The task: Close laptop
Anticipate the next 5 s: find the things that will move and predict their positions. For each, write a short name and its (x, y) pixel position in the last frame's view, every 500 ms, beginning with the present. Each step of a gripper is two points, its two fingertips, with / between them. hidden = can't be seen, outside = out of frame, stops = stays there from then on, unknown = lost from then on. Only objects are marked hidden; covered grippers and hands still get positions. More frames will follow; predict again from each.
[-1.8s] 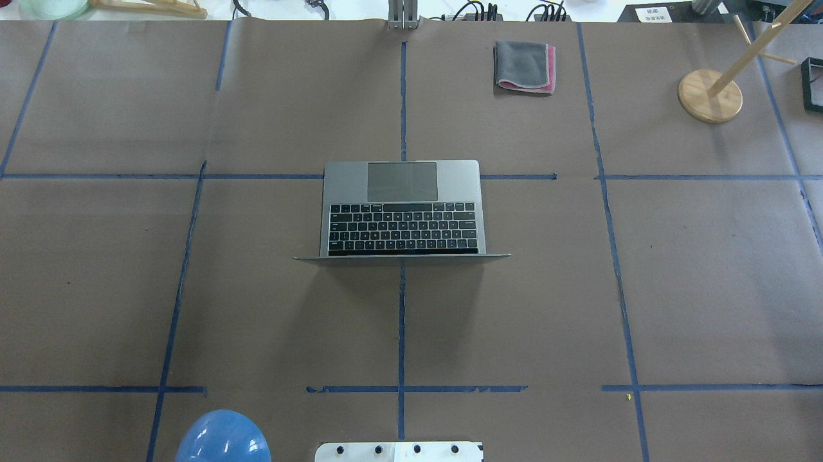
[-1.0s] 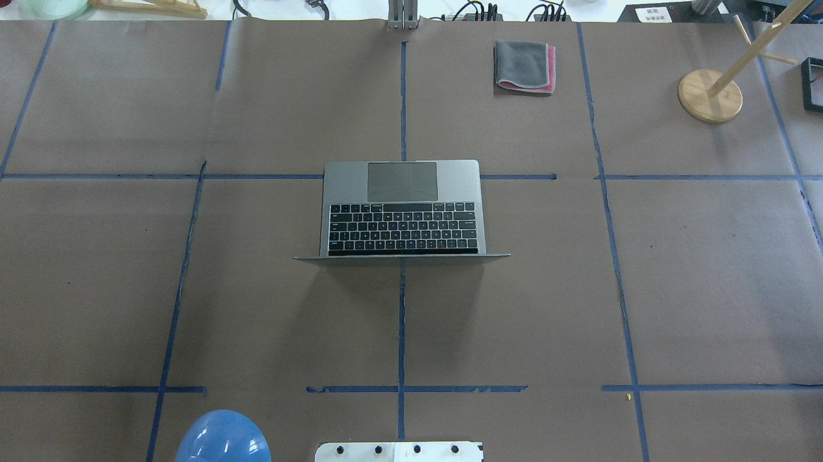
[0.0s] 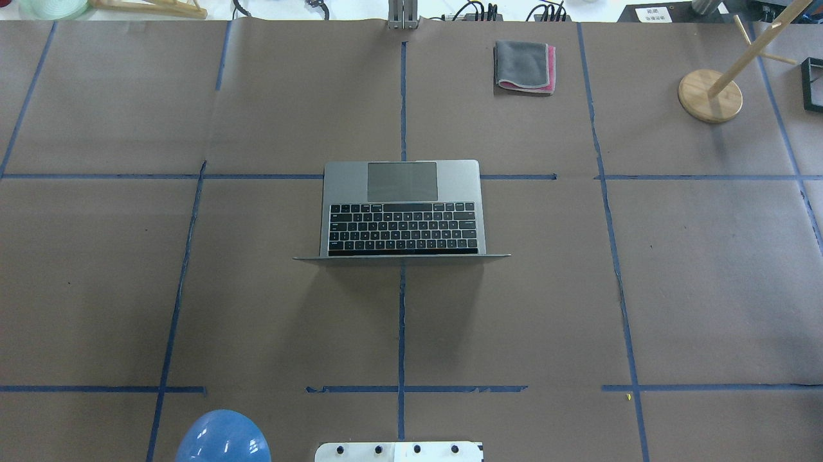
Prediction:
robot's left gripper: outside outside (42, 228)/(81, 232) (129, 269)/(169, 269) (201, 305)/(240, 304) (272, 313)/(299, 310) (319, 324)/(320, 324) (332, 310)/(332, 310) (329, 284)/(330, 284) (325, 267)/(325, 267) (321, 257)/(321, 257)
robot's right gripper: outside (749, 235)/(783, 233) (656, 263)/(691, 265) (572, 296)/(608, 299) (499, 312)/(536, 315) (457, 313)/(481, 316) (462, 310)/(462, 310) (470, 288)/(470, 288) (466, 266)/(466, 266) (466, 260)/(466, 260) (472, 247)/(472, 247)

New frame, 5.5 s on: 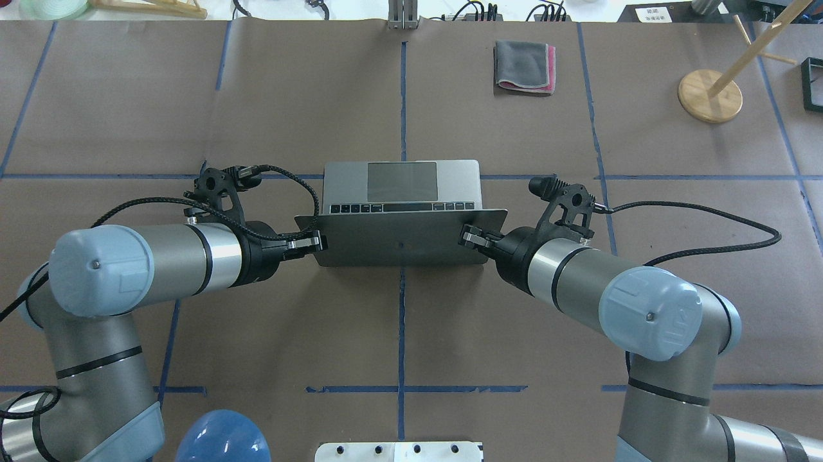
robot's left gripper: (324, 242)/(324, 242) (329, 229)/(329, 229) (330, 216)/(330, 216) (331, 208)/(331, 208) (330, 203)/(331, 203) (334, 204)/(335, 204) (329, 203)/(338, 201) (294, 211)/(337, 203) (247, 217)/(298, 216) (154, 216)/(208, 225) outside/(32, 207)
robot's right gripper: (463, 231)/(463, 231) (466, 215)/(466, 215) (467, 198)/(467, 198) (470, 195)/(470, 195) (470, 197)/(470, 197) (468, 201)/(468, 201) (456, 201)/(475, 208) (455, 202)/(499, 214) (474, 206)/(523, 213) (545, 210)/(596, 209) (677, 205)/(728, 194)

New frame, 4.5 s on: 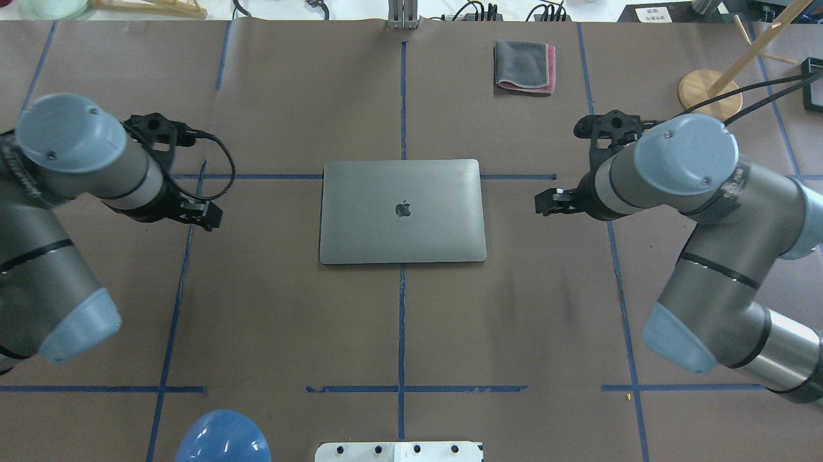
robot's left gripper: (157, 217)/(210, 225) outside/(35, 207) outside outside stops
robot's right gripper: (543, 210)/(594, 209) (674, 204)/(725, 194) outside outside outside stops

